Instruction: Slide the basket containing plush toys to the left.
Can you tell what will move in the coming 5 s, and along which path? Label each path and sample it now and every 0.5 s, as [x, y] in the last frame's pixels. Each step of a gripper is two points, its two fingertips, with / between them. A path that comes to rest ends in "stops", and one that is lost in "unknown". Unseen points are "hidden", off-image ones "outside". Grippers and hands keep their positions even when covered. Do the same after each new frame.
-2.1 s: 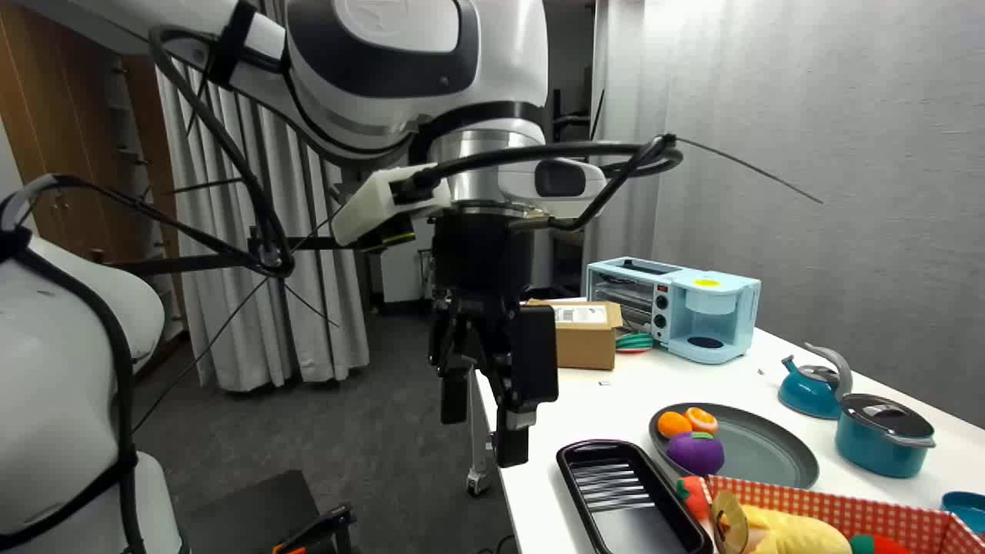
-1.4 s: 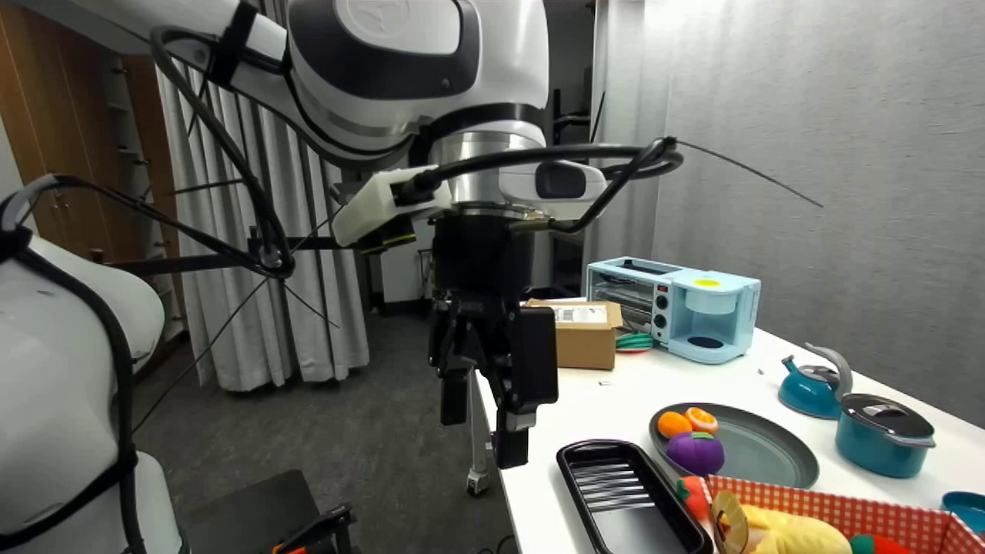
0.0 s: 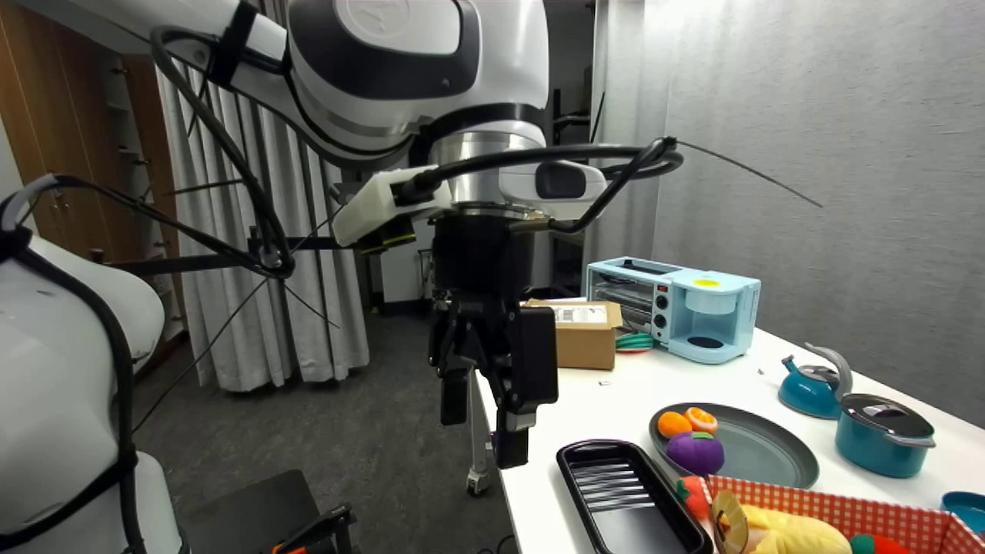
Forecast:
gripper: [511, 462]/[457, 425] [511, 462]/[457, 425] [511, 463]/[456, 426] [515, 474]/[459, 437] [580, 467]/[517, 438] [652, 471]/[586, 444] [692, 464]/[632, 440] [695, 450]/[641, 434] [728, 457]/[671, 440] [730, 457]/[672, 440] [746, 476]/[692, 455]

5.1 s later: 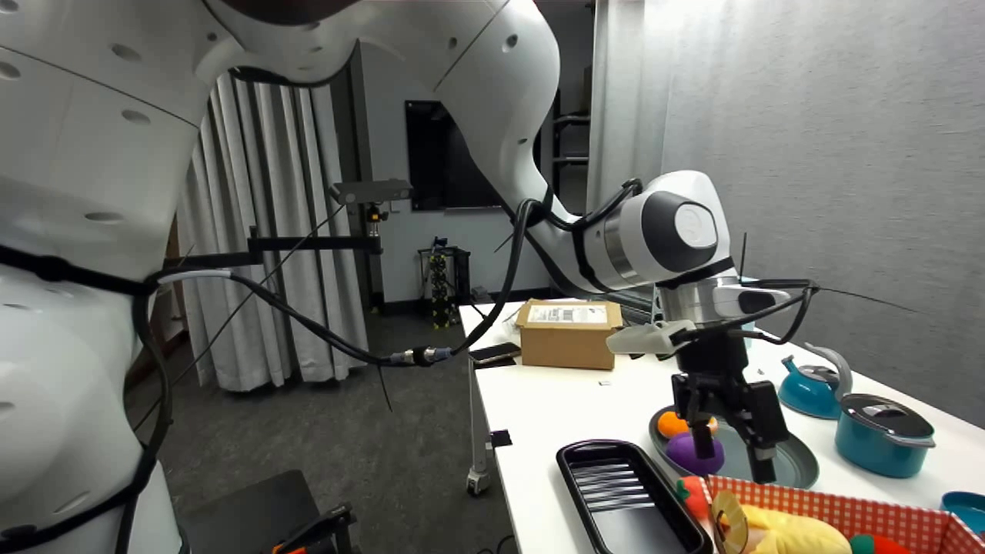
red checkered basket of plush toys: [850, 539] [850, 539] [849, 538] [844, 533] [837, 525] [837, 525] [834, 522] [827, 514] [822, 509] stops
red plush strawberry: [696, 497] [696, 497] [696, 497] [695, 497] [693, 494] [693, 494] [690, 491] [684, 481] stops
gripper: [762, 480]/[708, 459] [837, 495]/[779, 470] outside/[809, 524] [851, 548]/[806, 519] [834, 516]/[806, 499] [801, 492]/[800, 492] [789, 485]/[789, 485] [762, 455]/[762, 455] [744, 433]/[744, 433] [804, 452]/[804, 451] [802, 514]/[802, 514]

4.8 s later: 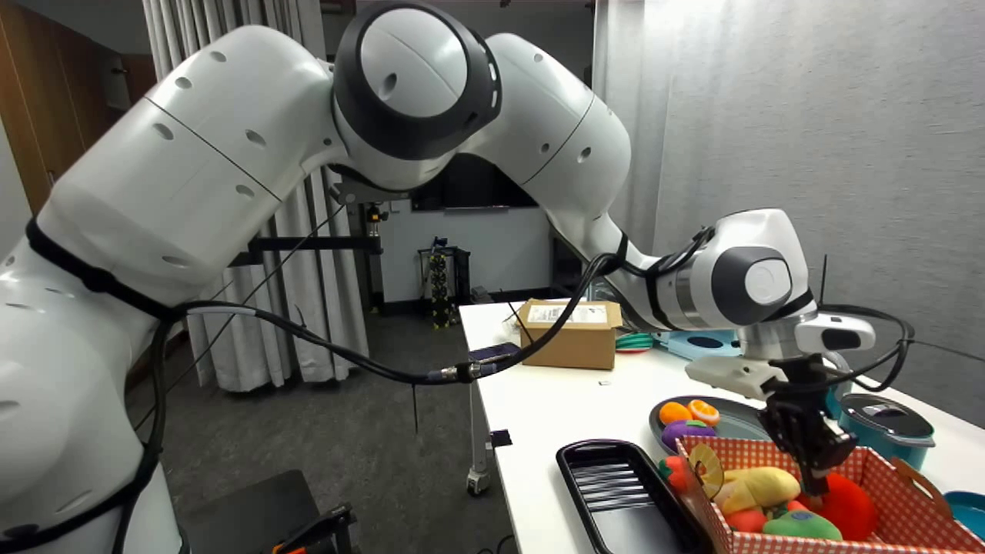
red checkered basket of plush toys: [822, 509] [815, 506] [768, 476] [747, 459] [729, 444] [711, 429] stops
round gray plate: [729, 437] [727, 435] [699, 411] [686, 403] [672, 392] [658, 382] stops
purple plush fruit: [688, 440] [686, 438] [659, 411] [647, 403] [636, 392] [626, 382] stops
plush orange halves: [688, 414] [686, 412] [665, 391] [655, 384] [646, 375] [638, 367] stops
red plush strawberry: [679, 475] [677, 474] [657, 450] [647, 439] [636, 428] [626, 416] stops
gripper: [819, 492]/[818, 492] [759, 508]/[758, 508] [714, 471]/[714, 471] [692, 454]/[691, 454] [655, 425]/[654, 425] [639, 418]/[638, 418] [618, 395]/[618, 395] [598, 382]/[598, 382] [600, 368]/[600, 367] [605, 358]/[595, 353] [627, 386]/[592, 374]

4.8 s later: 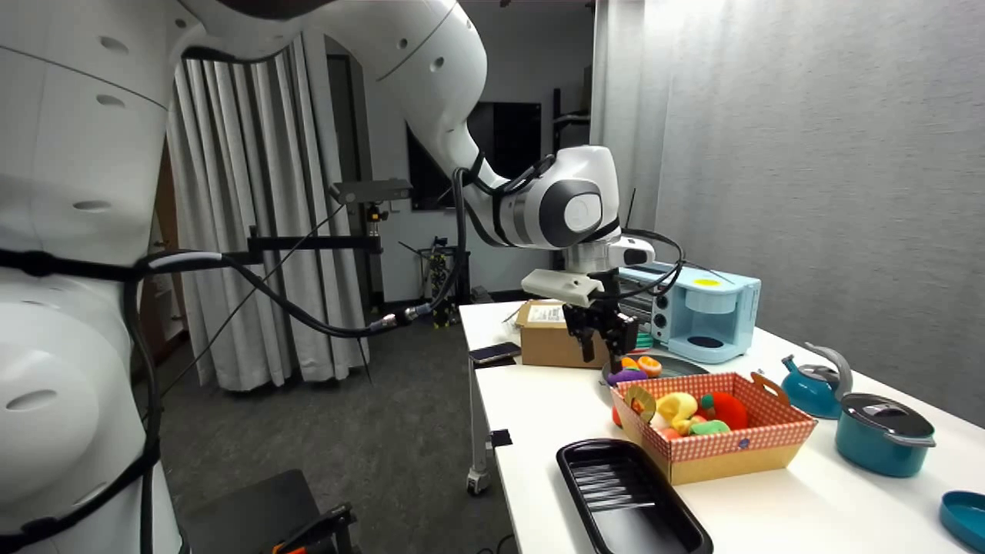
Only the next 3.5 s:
gripper: [616, 371]/[591, 361] [644, 414]/[599, 402] [642, 422]/[600, 412] [634, 392]/[596, 389] [619, 374]/[591, 363] [624, 371]/[601, 355] stops

